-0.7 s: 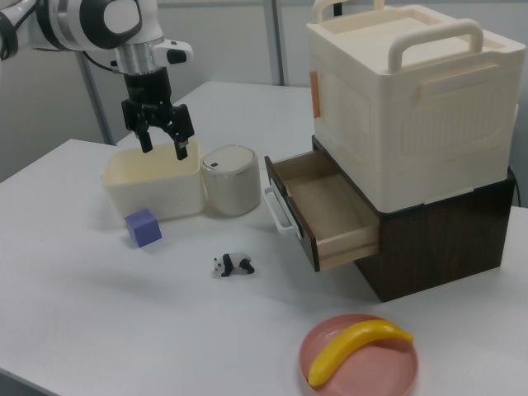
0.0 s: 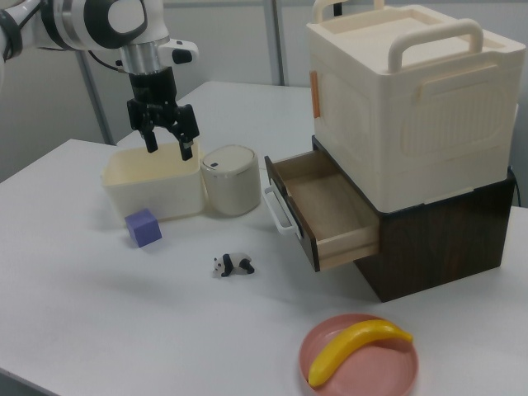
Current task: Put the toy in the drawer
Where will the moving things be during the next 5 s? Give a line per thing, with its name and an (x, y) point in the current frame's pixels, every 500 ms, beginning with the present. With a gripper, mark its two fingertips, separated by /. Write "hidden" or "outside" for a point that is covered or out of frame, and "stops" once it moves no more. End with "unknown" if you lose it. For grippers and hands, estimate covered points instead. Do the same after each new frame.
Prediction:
toy panda: (233, 265) (233, 265) (233, 265) (233, 265) (234, 265) (234, 265) (241, 250) (265, 198) (290, 155) (324, 195) (327, 197)
gripper: (187, 158)/(155, 152) (189, 156)/(157, 150) (192, 156)/(161, 150) (198, 187)/(168, 180) (223, 237)/(207, 222) (236, 262)/(221, 246) (236, 269)/(227, 262) (221, 194)/(210, 187) (297, 164)/(286, 155) (327, 202)/(315, 192) (293, 170)/(268, 152)

